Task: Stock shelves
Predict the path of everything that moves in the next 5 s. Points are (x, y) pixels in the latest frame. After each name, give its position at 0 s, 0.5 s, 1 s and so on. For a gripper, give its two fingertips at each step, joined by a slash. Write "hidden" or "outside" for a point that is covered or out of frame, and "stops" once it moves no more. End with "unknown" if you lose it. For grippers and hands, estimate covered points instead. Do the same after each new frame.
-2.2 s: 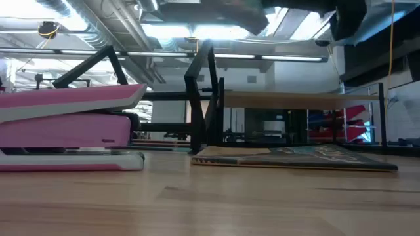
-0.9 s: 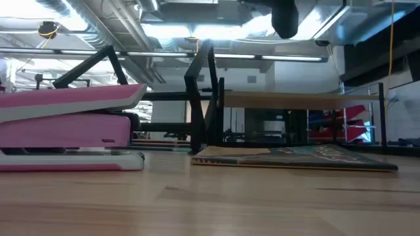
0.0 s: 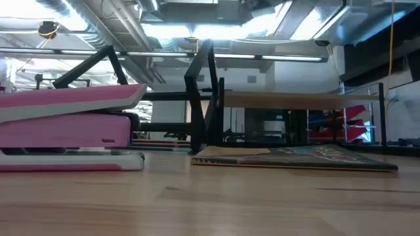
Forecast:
Acadia notebook: hidden hidden (252, 2) (252, 3) (296, 19) (317, 94) (297, 131) (295, 148) (297, 152) stops
left gripper: outside outside outside outside outside outside outside outside outside (98, 19)/(114, 15) (79, 51)/(98, 51)
right gripper: outside outside outside outside (337, 20)/(341, 16) (332, 77)/(335, 73) (306, 118)/(306, 119) (300, 140)/(290, 137) (285, 86)/(279, 72) (284, 40)/(281, 18) (285, 44)/(283, 19)

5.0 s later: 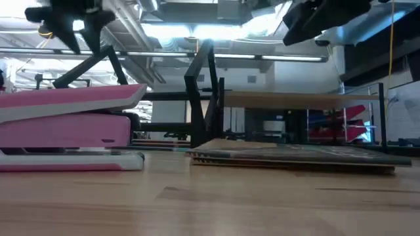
black metal book rack: (141, 102) (141, 102) (140, 99) (150, 52) (165, 20) (208, 24) (250, 29) (292, 34) (285, 44) (278, 54) (276, 58)
wooden shelf with black frame: (302, 115) (302, 115) (303, 115) (306, 115) (303, 115) (303, 115) (303, 115) (303, 115) (295, 114) (288, 114) (285, 114)
left gripper: (78, 53)/(97, 54) (82, 69)/(102, 74) (85, 65)/(93, 65) (100, 28)/(107, 26) outside outside outside (220, 35)/(228, 33) (219, 36)/(226, 34) stops
right gripper: (285, 45)/(283, 20) (287, 38)/(264, 33) (241, 56)/(239, 51) (244, 29)/(241, 25) (241, 13)/(240, 9) (278, 10)/(277, 6) (315, 8)/(313, 4) (351, 5)/(350, 1) (349, 11)/(347, 6) (347, 16)/(344, 11) (347, 19)/(343, 13)

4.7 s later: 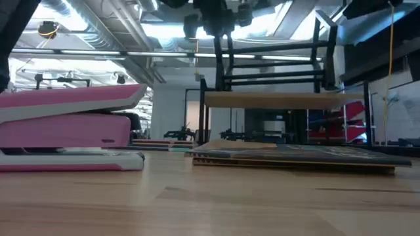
red canyon-print notebook: (148, 142) (148, 142) (148, 142) (148, 142) (148, 142) (148, 142) (148, 142) (148, 143) (145, 144) (140, 145) (138, 146)
brown notebook: (148, 146) (148, 146) (148, 146) (148, 146) (148, 146) (148, 146) (148, 146) (148, 147) (145, 148) (141, 149) (139, 150)
left gripper: (217, 38)/(224, 36) (215, 34)/(229, 32) (215, 23)/(234, 20) outside (142, 50)/(155, 52) (141, 68)/(153, 70) (139, 98)/(150, 100) (137, 128)/(147, 129) (139, 131)/(147, 132) (144, 116)/(150, 118) (145, 126)/(150, 128)
right gripper: (346, 18)/(343, 12) (348, 20)/(343, 13) (349, 20)/(344, 13) (347, 20)/(342, 13) (327, 15)/(323, 10) outside outside outside outside outside outside

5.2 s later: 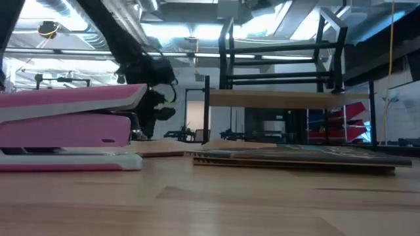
Acadia notebook: (297, 152) (297, 152) (318, 153) (367, 158) (371, 159) (375, 160) stops
Acadia notebook: (293, 161) (293, 161) (318, 165) (367, 170) (371, 172) (375, 173) stops
black metal book rack: (282, 57) (282, 57) (284, 56) (285, 56) (285, 56) (285, 56) (284, 56) (284, 56) (281, 54) (279, 45) (266, 26)
pink stapler: (69, 129) (69, 129) (69, 129) (60, 125) (59, 124) stops
red canyon-print notebook: (138, 146) (138, 146) (141, 145) (151, 149) (152, 149) stops
brown notebook: (139, 150) (139, 150) (142, 151) (152, 155) (154, 156) (156, 156) stops
teal notebook: (144, 153) (144, 153) (148, 155) (167, 161) (169, 162) stops
left gripper: (144, 137)/(150, 138) (138, 142)/(145, 142) (133, 141)/(140, 141) (133, 144)/(144, 144) (151, 104)/(176, 100) (169, 65)/(209, 56) (187, 35)/(235, 22) (204, 38)/(234, 29) (213, 40)/(228, 35) (214, 35)/(222, 32) outside

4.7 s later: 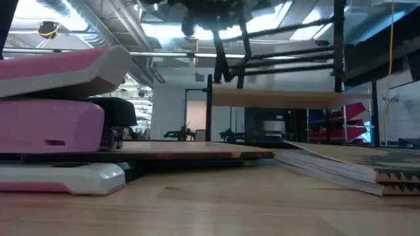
black metal book rack: (279, 41) (257, 16) (200, 10) (156, 22) (140, 40) (135, 77) (129, 102) (124, 111) (121, 112) (122, 112) (129, 112)
left gripper: (214, 31)/(222, 28) outside outside outside (85, 8)/(94, 7) (84, 35)/(96, 36) (73, 75)/(85, 75) (74, 91)/(84, 91) (78, 97)/(89, 97) (84, 101)/(95, 101) (86, 88)/(97, 88)

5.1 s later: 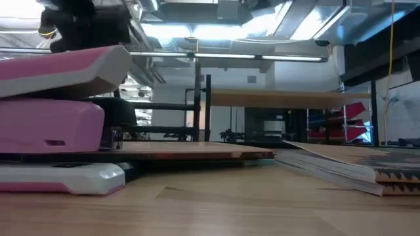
Acadia notebook: (377, 161) (377, 161) (373, 161) (366, 163) (363, 163) (363, 163) (358, 164) (346, 163) (338, 160) stops
Acadia notebook: (377, 174) (377, 174) (377, 174) (377, 174) (377, 174) (377, 174) (377, 174) (376, 174) (371, 174) (367, 173) (367, 173)
black metal book rack: (131, 111) (126, 111) (121, 111) stops
red canyon-print notebook: (154, 150) (154, 150) (154, 150) (154, 150) (154, 150) (154, 150) (160, 146) (166, 131) (180, 112) (215, 79) (273, 51)
brown notebook: (157, 157) (157, 157) (157, 157) (157, 157) (157, 157) (157, 157) (159, 156) (162, 155) (165, 154) stops
left gripper: (87, 85)/(97, 85) (78, 73)/(95, 72) (77, 63)/(95, 61) (87, 49)/(101, 47) (112, 34)/(125, 33) (131, 56)/(144, 54) (119, 130)/(137, 128) (115, 139)/(135, 138) (107, 113)/(128, 110) (109, 77)/(131, 72) (119, 68)/(137, 62)
right gripper: outside (281, 80)/(239, 64) (258, 113)/(221, 91) (228, 155)/(197, 125) (225, 152)/(198, 118) (224, 153)/(198, 118) (208, 149)/(183, 119) (202, 136)/(188, 113) (210, 113)/(209, 101) (238, 76)/(239, 69) (291, 39)/(293, 32)

